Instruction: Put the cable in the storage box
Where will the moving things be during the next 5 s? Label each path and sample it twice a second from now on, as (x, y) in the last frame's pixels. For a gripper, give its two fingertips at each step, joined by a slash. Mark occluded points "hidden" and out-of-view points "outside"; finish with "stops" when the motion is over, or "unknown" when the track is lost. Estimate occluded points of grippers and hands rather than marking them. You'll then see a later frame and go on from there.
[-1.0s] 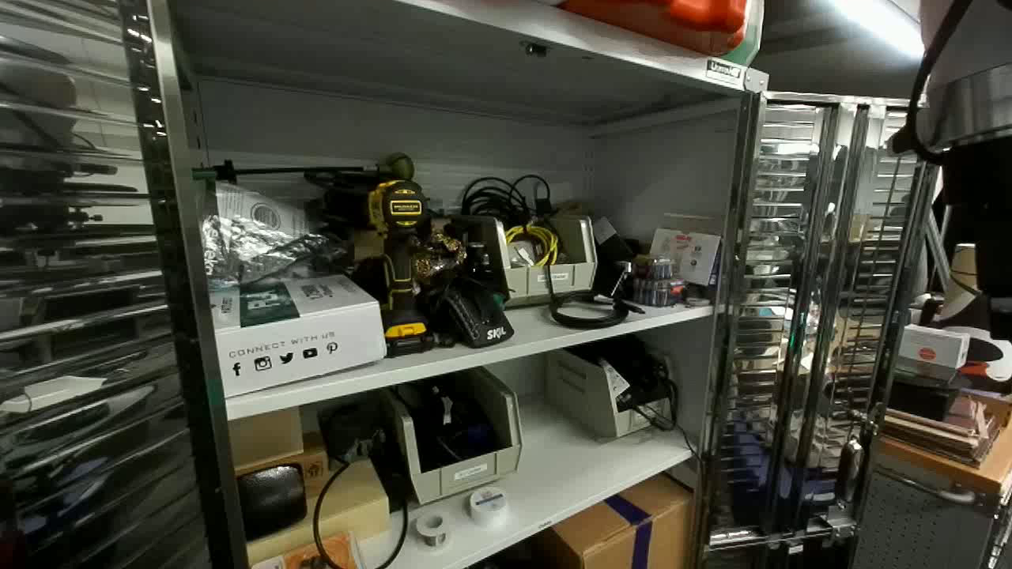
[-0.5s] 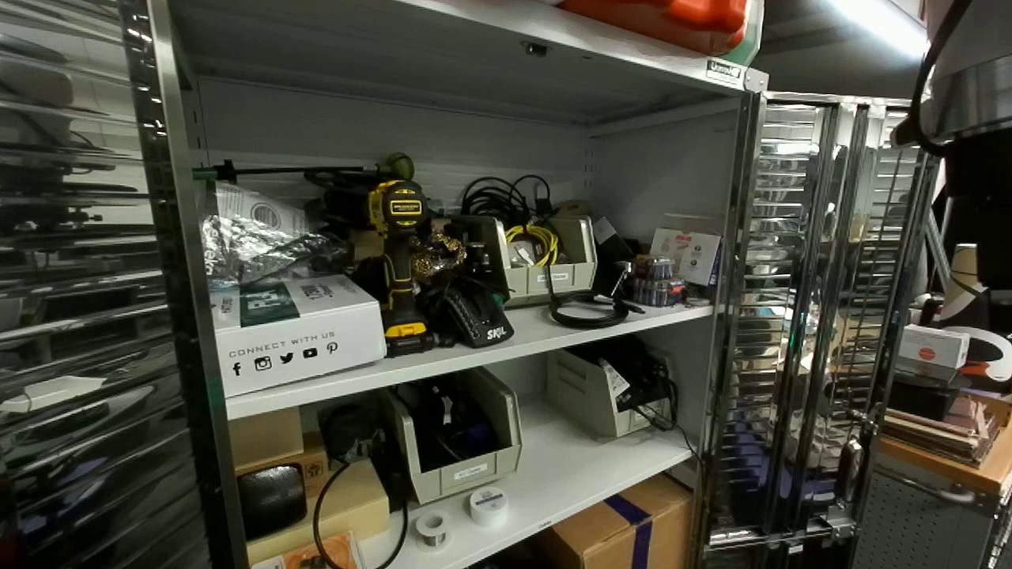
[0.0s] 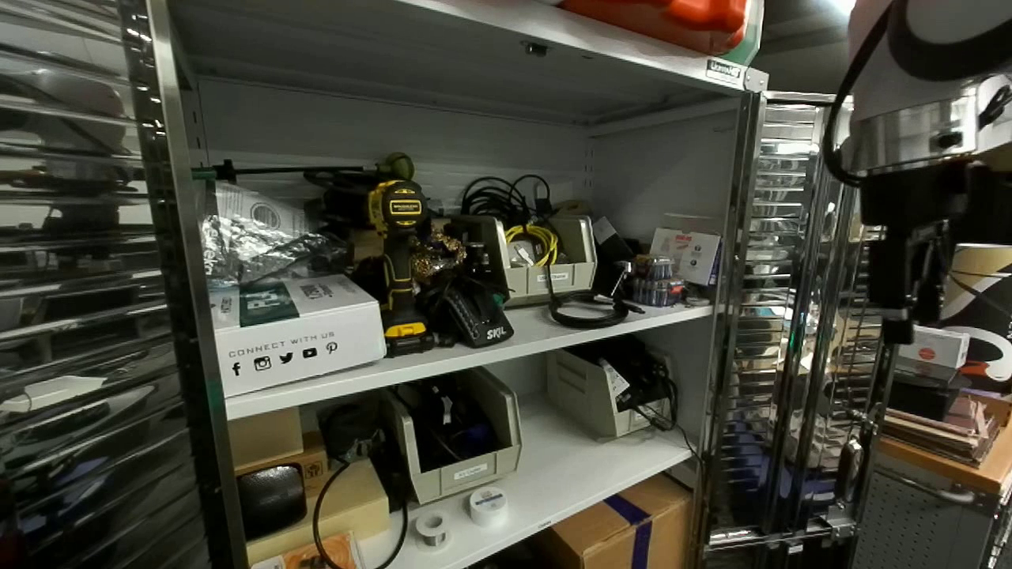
coiled black cable: (587, 310) (587, 310) (587, 310) (587, 310) (594, 313) (605, 317) (615, 321) (599, 289) (573, 244) (541, 231) (531, 231)
gripper: (929, 322)/(905, 343) (775, 294)/(731, 310) (696, 290)/(647, 291) (654, 303)/(608, 301) (635, 312)/(600, 311) (634, 321)/(624, 321) (656, 327)/(646, 327) (661, 261)/(651, 260) (624, 228)/(614, 229) (569, 227)/(561, 228) (553, 217)/(545, 219)

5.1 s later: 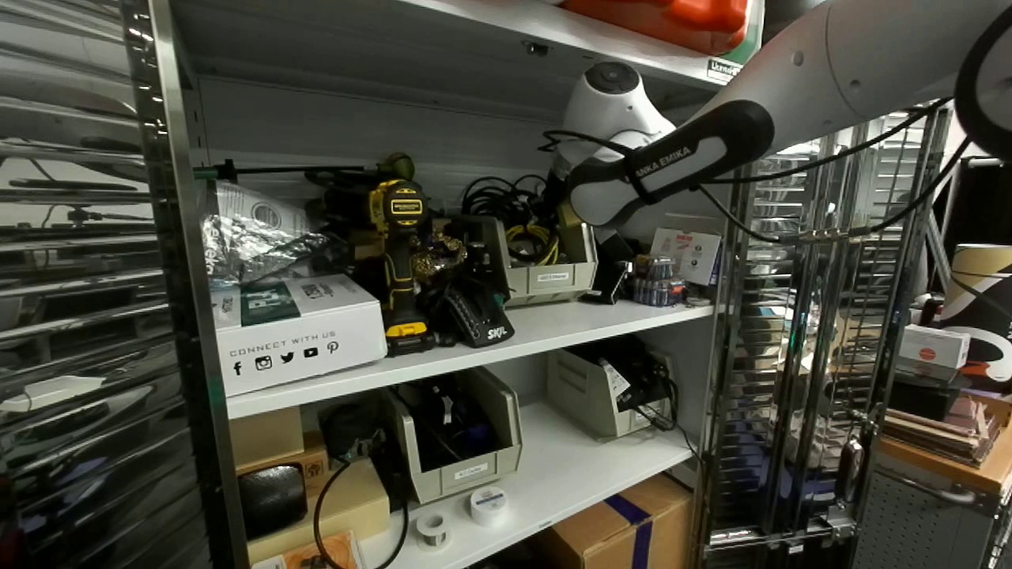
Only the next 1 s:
gripper: (555, 221)/(547, 223) (566, 217)/(537, 227) (573, 229)/(535, 243)

